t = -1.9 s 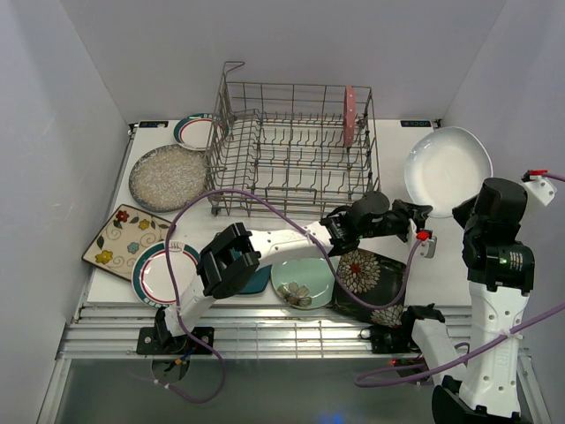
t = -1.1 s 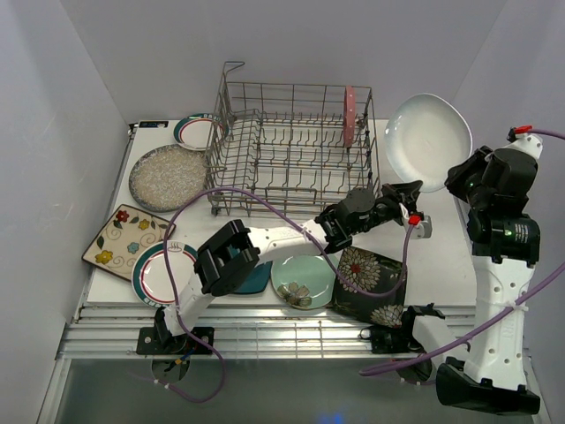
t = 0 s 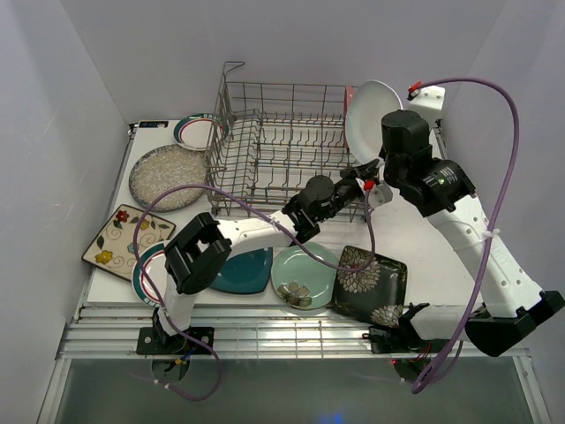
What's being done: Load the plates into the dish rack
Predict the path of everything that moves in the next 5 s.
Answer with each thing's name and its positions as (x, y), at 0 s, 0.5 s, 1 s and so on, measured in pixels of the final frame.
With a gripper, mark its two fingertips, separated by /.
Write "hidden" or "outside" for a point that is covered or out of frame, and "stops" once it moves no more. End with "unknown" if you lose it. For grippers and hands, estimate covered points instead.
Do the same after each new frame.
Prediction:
white round plate: (375, 124) (369, 135) (371, 141) (383, 147) (382, 149) (373, 151) (364, 153) (358, 149) (353, 145) stops
robot's left gripper: (380, 163)/(380, 163) (373, 172)/(373, 172) (378, 175)/(378, 175) (391, 182)/(391, 182) (389, 181)/(389, 181) (380, 184)/(380, 184) (376, 186)/(376, 186) (373, 183)/(373, 183) (368, 182)/(368, 182) (369, 175)/(369, 175) (370, 175)/(370, 175)
robot's right gripper: (395, 137)/(400, 138) (387, 143)/(393, 144) (390, 143)/(395, 144) (401, 150)/(406, 150) (399, 150)/(404, 150) (388, 151)/(393, 152) (383, 153)/(388, 153) (379, 149)/(383, 149) (368, 145)/(372, 144) (367, 137)/(371, 136) (367, 135)/(371, 134)

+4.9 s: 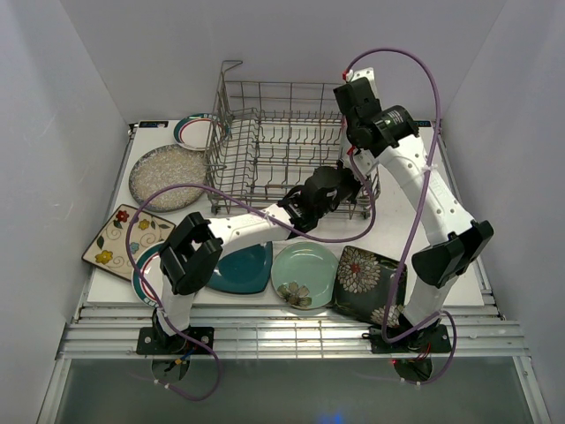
white round plate: (353, 141) (357, 144) (359, 147) (360, 151) (360, 154) (360, 157) (358, 163) stops
robot's left gripper: (370, 175)/(370, 175) (372, 174)/(372, 174) (371, 168)/(382, 178) (370, 165)/(391, 185) (366, 164)/(388, 186) (367, 161)/(391, 184) (357, 150)/(381, 172) (356, 147)/(381, 169) (340, 123)/(369, 147) (276, 125)/(310, 147) (213, 136)/(251, 150)
robot's right gripper: (366, 136)/(371, 135) (370, 134)/(375, 133) (374, 128)/(379, 127) (373, 124)/(378, 124) (356, 109)/(369, 108) (349, 110)/(372, 109) (349, 109)/(373, 108) (349, 111)/(374, 110) (357, 113)/(382, 113) (372, 139)/(396, 141) (389, 181)/(404, 184)

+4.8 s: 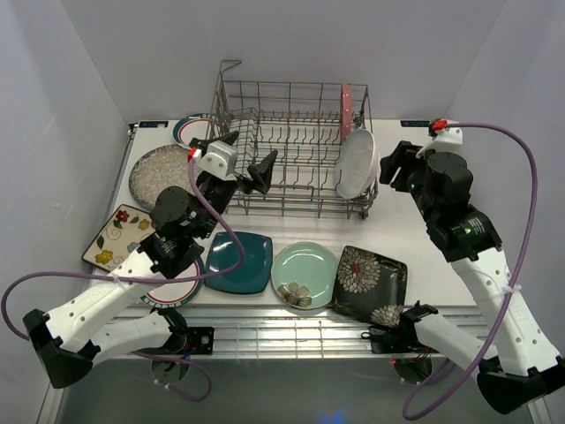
robot's left gripper: (239, 131)/(275, 149) (191, 144)/(228, 153) (156, 159)/(186, 157) (163, 159)/(191, 158) (164, 169)/(191, 165) (167, 170)/(192, 165) (171, 173)/(195, 168) (177, 174)/(200, 170) (179, 175)/(202, 172) (177, 172)/(201, 170) (172, 169)/(198, 170)
robot's right gripper: (383, 159)/(404, 162) (389, 196)/(400, 199) (400, 189)/(415, 195) (403, 182)/(415, 187) (387, 185)/(400, 188) (375, 188)/(387, 191) (373, 186)/(381, 188) (376, 183)/(379, 184) (378, 178)/(384, 180) (387, 169)/(401, 173) (395, 184)/(413, 191)

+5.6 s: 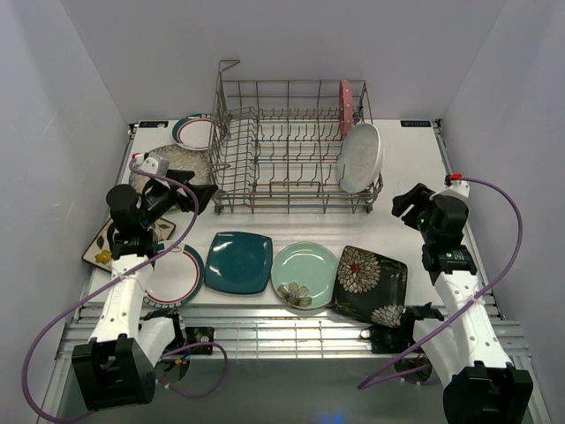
black square floral plate: (370, 286) (370, 286) (370, 286) (370, 286) (370, 286) (370, 286) (370, 286) (370, 287) (370, 288) (369, 289) (354, 289)
robot's left gripper: (194, 173)/(216, 185) (236, 184)/(253, 204) (279, 200)/(293, 220) (314, 213)/(327, 237) (328, 231)/(341, 253) (336, 234)/(348, 251) (337, 244)/(349, 260) (341, 255)/(350, 267) (348, 258)/(351, 261) (347, 258)/(350, 261) (346, 252)/(348, 254)
robot's right gripper: (396, 198)/(413, 206) (395, 200)/(413, 209) (398, 201)/(416, 209) (399, 202)/(417, 211) (403, 202)/(421, 211) stops

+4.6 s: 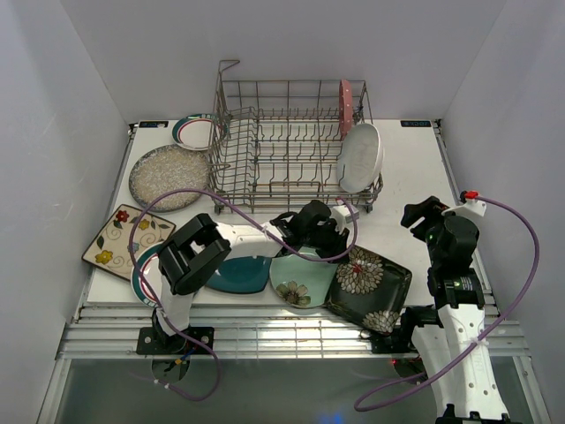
black square floral plate: (368, 289) (351, 290) (341, 289) (337, 279) (326, 264) (322, 258) (320, 248) (316, 249) (316, 250) (315, 248) (317, 227)
light green flower plate: (304, 275) (304, 275) (304, 275) (304, 271) (305, 260) stops
robot's left gripper: (346, 258)/(348, 260) (345, 251)/(347, 252) (341, 252)/(342, 253) (333, 242)/(333, 243) (321, 226)/(322, 227) (316, 223)/(317, 224) (312, 211)/(313, 212) (311, 211)/(312, 212) (311, 207)/(314, 211) (303, 184)/(316, 203) (274, 159)/(295, 181)
robot's right gripper: (408, 205)/(427, 215) (404, 205)/(424, 213) (400, 207)/(419, 213) (374, 212)/(392, 208) (361, 219)/(376, 209) (353, 224)/(364, 212) (336, 233)/(345, 220) (335, 228)/(336, 226) (335, 227)/(336, 227) (336, 227)/(336, 227) (340, 211)/(340, 211)

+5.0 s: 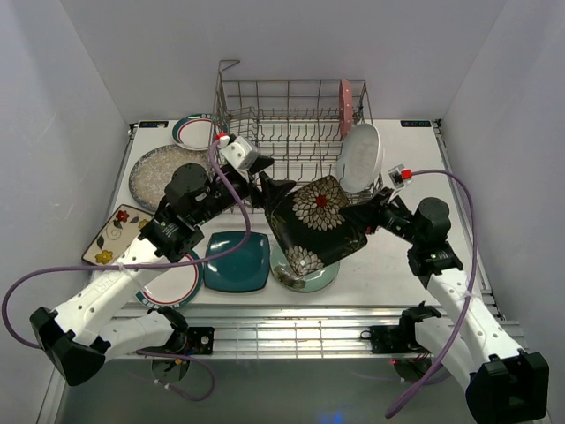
black square floral plate: (317, 225) (308, 171) (303, 128) (307, 106) (319, 94) (328, 89) (330, 94) (342, 94) (342, 93) (337, 95) (332, 97)
robot's left gripper: (274, 160)/(295, 181) (265, 159)/(289, 179) (257, 155)/(283, 175) stops
robot's right gripper: (340, 208)/(341, 208) (336, 155)/(337, 155) (330, 108)/(331, 108) (324, 90)/(326, 90) (338, 80)/(339, 80) (334, 80)/(335, 79) (334, 87)/(335, 87) (347, 91)/(348, 90) (343, 81)/(344, 81) (340, 86)/(341, 86) (337, 88)/(338, 88)

